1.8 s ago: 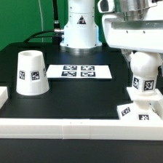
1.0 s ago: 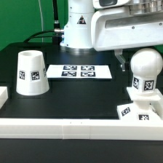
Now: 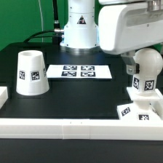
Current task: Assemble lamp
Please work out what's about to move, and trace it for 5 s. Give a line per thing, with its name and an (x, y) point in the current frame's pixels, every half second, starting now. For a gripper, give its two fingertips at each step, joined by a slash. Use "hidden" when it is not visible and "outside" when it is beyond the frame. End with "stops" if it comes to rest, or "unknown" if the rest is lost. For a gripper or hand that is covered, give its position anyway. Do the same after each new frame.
gripper: (137, 73)/(160, 65) (146, 74)/(153, 65) (153, 75)/(144, 67) (153, 75)/(143, 68) (146, 75)/(143, 68) (140, 74)/(153, 69) (135, 73)/(157, 69) (128, 72)/(159, 70) (133, 73)/outside (137, 73)/outside (137, 71)/outside

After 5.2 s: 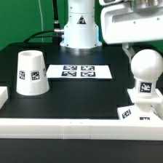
white conical lampshade: (32, 74) (32, 74) (32, 74) (32, 74) (32, 74) (32, 74) (32, 74) (32, 74) (34, 74) (43, 69) (56, 60)
gripper: (138, 63)/outside (127, 50)/(162, 46) (123, 53)/(158, 49) (86, 50)/(117, 47) (65, 51)/(94, 48) (43, 47)/(70, 43) (34, 49)/(61, 45) (32, 57)/(58, 53) (37, 59)/(53, 57) (45, 57)/(46, 57) (60, 46)/(61, 46)

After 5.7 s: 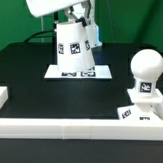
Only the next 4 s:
white lamp bulb: (147, 73) (147, 73) (147, 73) (147, 73) (146, 73) (146, 73) (144, 72) (142, 72) (142, 72)
white lamp base: (142, 109) (142, 109) (142, 109) (142, 109) (142, 109) (141, 109) (139, 108) stops
white conical lampshade: (74, 48) (95, 35) (118, 25) (134, 19) (140, 33) (143, 51) (142, 67) (142, 77) (142, 77)
gripper: (82, 27)/(84, 27) (102, 13)/(104, 12) outside outside outside (157, 27)/(159, 26) (154, 35)/(157, 34) (137, 35)/outside (141, 12)/outside

